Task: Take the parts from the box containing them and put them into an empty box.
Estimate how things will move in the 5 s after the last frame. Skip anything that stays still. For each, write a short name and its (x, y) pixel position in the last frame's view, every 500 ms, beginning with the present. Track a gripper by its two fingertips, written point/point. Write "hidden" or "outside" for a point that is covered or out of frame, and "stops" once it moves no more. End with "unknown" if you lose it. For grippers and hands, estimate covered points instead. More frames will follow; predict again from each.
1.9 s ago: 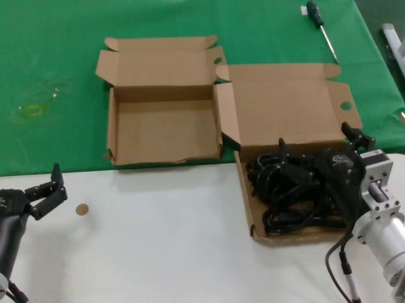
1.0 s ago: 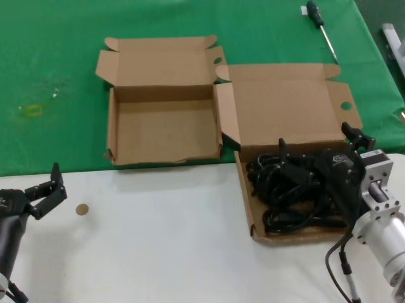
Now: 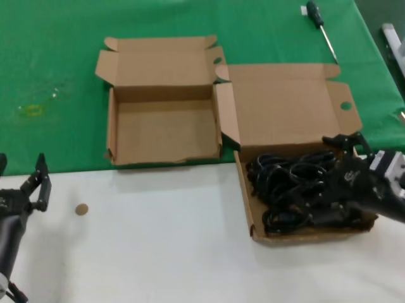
bundled black power cable: (301, 174) (301, 174) (301, 174) (301, 174) (299, 173) (287, 163) (258, 139) (229, 116) (181, 114) (156, 116) (159, 114)
robot's left gripper: (2, 162)/(45, 159) (16, 158)/(32, 157) (21, 157)/(27, 156) stops
robot's right gripper: (293, 194)/(327, 140) (335, 215)/(334, 150) (331, 205)/(326, 146) (319, 195)/(315, 152) (313, 185)/(311, 162) (317, 168)/(317, 161) (302, 125)/(303, 120) (246, 96)/(246, 91) (185, 97)/(186, 92) (159, 101)/(159, 96) (166, 100)/(167, 95)

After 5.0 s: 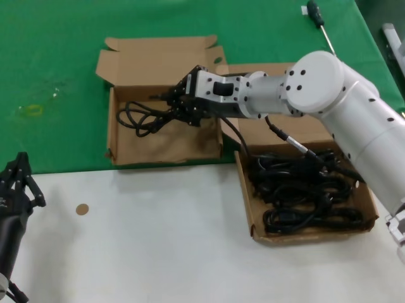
bundled black power cable: (159, 114) (161, 127) (162, 130) stops
robot's left gripper: (22, 157)/(27, 156) (22, 157)/(27, 156) (22, 157)/(27, 156) (20, 157)/(28, 156) (12, 159)/(36, 157) outside/(47, 159) outside/(55, 163) stops
robot's right gripper: (166, 100)/(167, 95) (168, 102)/(169, 93) (167, 101)/(171, 78) (166, 112)/(175, 70) (168, 123)/(194, 72) (185, 126)/(225, 81) (216, 130)/(265, 95) (257, 137)/(314, 115) (284, 143)/(344, 128) stops

